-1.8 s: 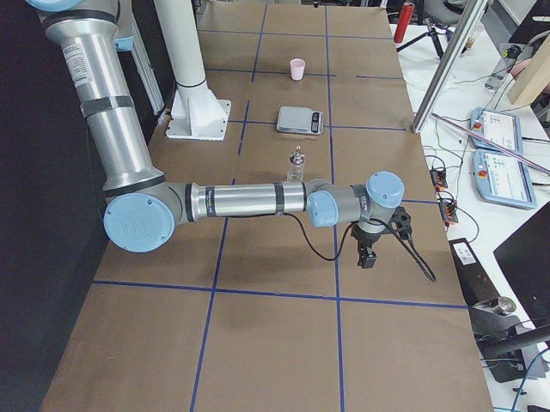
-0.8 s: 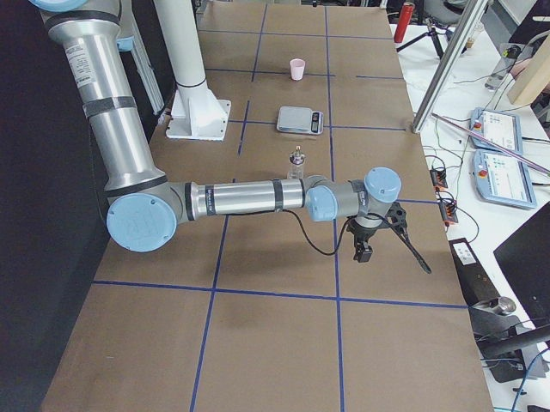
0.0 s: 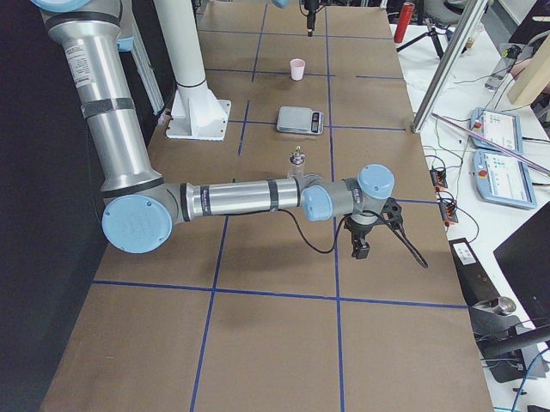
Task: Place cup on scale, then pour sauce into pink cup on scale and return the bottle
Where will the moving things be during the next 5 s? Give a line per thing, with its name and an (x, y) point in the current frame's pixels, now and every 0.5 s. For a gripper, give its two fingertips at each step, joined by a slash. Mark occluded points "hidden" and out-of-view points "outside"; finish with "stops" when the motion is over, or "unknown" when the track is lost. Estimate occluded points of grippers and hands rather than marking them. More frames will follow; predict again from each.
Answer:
pink cup: (297, 70) (297, 70) (297, 70) (297, 70) (298, 71) (301, 80) (302, 90) (298, 100) (299, 103) (300, 106) (300, 108)
robot's left gripper: (312, 31)/(309, 37) (300, 50)/(298, 56) (296, 57)/(295, 63) (297, 62)/(296, 67) (297, 66)/(297, 67) (305, 71)/(305, 71) (300, 87)/(300, 87) (295, 96)/(296, 96) (298, 101)/(298, 102) (296, 101)/(297, 104) (301, 79)/(303, 81)
robot's right gripper: (347, 229)/(355, 255) (345, 229)/(354, 254) (342, 231)/(351, 256) (341, 231)/(350, 256) (340, 229)/(348, 255) (337, 227)/(346, 252) (335, 224)/(343, 249) (335, 223)/(342, 248) (335, 222)/(343, 248) (334, 218)/(342, 243) (321, 173)/(325, 197)

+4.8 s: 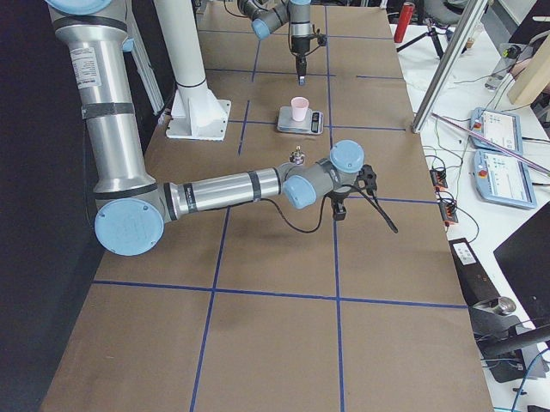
robot's left gripper: (299, 86)/(300, 88) (304, 75)/(305, 77) (305, 74)/(306, 76) (306, 73)/(308, 75) (311, 69)/(313, 71) stops
robot's right gripper: (331, 194)/(337, 218) (302, 137)/(304, 161) (284, 123)/(284, 145) (272, 134)/(270, 153) (277, 146)/(274, 163) (285, 155)/(281, 173) (286, 161)/(283, 179) (288, 164)/(285, 181) (293, 164)/(291, 180) (298, 164)/(296, 181) (300, 164)/(298, 180)

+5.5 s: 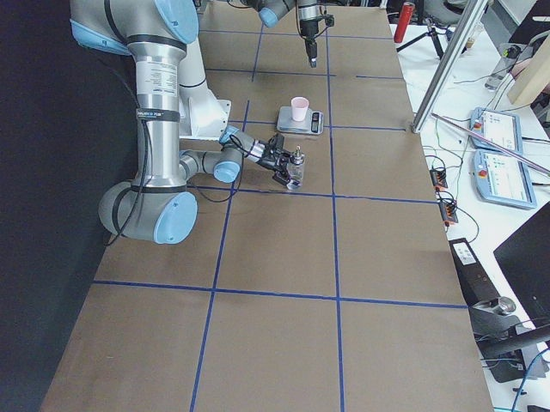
clear glass sauce bottle with metal spout: (296, 170) (302, 156) (307, 143) (309, 131) (311, 119) (310, 115) (309, 113) (310, 110) stops
robot's left gripper: (311, 66)/(313, 69) (310, 64)/(312, 66) (309, 62)/(311, 64) (309, 53)/(310, 55) (310, 49)/(311, 51) (311, 42)/(311, 44) stops
robot's right gripper: (301, 168)/(299, 184) (305, 162)/(305, 173) (313, 142)/(315, 150) (315, 134)/(318, 135) (314, 128)/(318, 124) (310, 125)/(315, 118) (311, 123)/(317, 111) (314, 119)/(319, 105) (316, 116)/(321, 101) (316, 116)/(321, 101) (311, 120)/(315, 109)

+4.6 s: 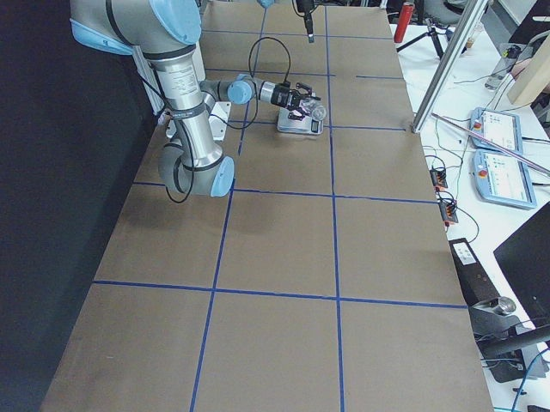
clear glass sauce bottle with metal spout: (313, 108) (309, 107) (305, 106) (302, 108) (302, 123) (303, 138) (303, 152) (301, 164) (300, 170) stops
robot's left gripper: (310, 42)/(311, 44) (310, 42)/(311, 44) (310, 42)/(311, 44) (310, 42)/(311, 45) (309, 41)/(310, 43) (308, 23)/(306, 26) (305, 11)/(303, 15) stops
robot's right gripper: (316, 116)/(321, 101) (310, 120)/(314, 111) (305, 114)/(306, 117) (308, 112)/(306, 122) (308, 131)/(305, 142) (310, 141)/(306, 153) (310, 157)/(306, 168) (307, 170)/(302, 181) (307, 172)/(302, 183) (307, 166)/(301, 182) (303, 164)/(298, 180)

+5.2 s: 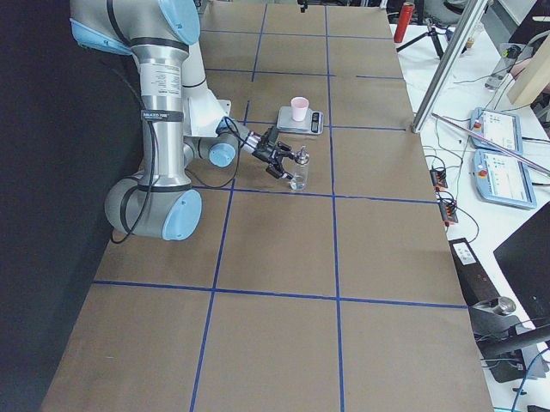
robot's left gripper: (304, 11)/(302, 14) (304, 10)/(302, 14) (304, 12)/(302, 15) (306, 12)/(303, 16) (308, 13)/(305, 17) (315, 8)/(312, 12) (320, 3)/(317, 7) outside stops
robot's right gripper: (298, 162)/(292, 178) (284, 163)/(279, 180) (271, 180)/(266, 196) (272, 198)/(268, 213) (288, 222)/(288, 238) (318, 236)/(322, 258) (326, 246)/(332, 274) (300, 257)/(303, 287) (296, 259)/(297, 290) stops

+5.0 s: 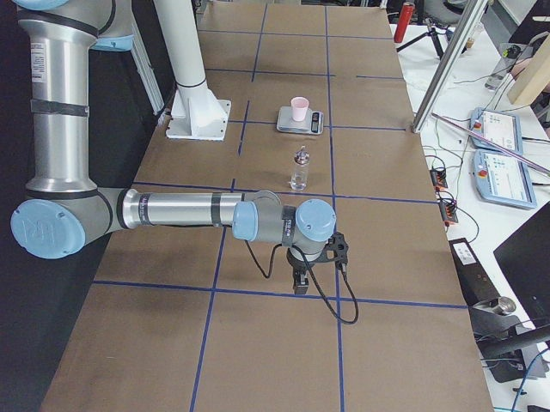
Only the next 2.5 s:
robot's right gripper: (295, 257)/(297, 287) (296, 255)/(298, 285) (297, 253)/(300, 283) (299, 248)/(302, 277) stops

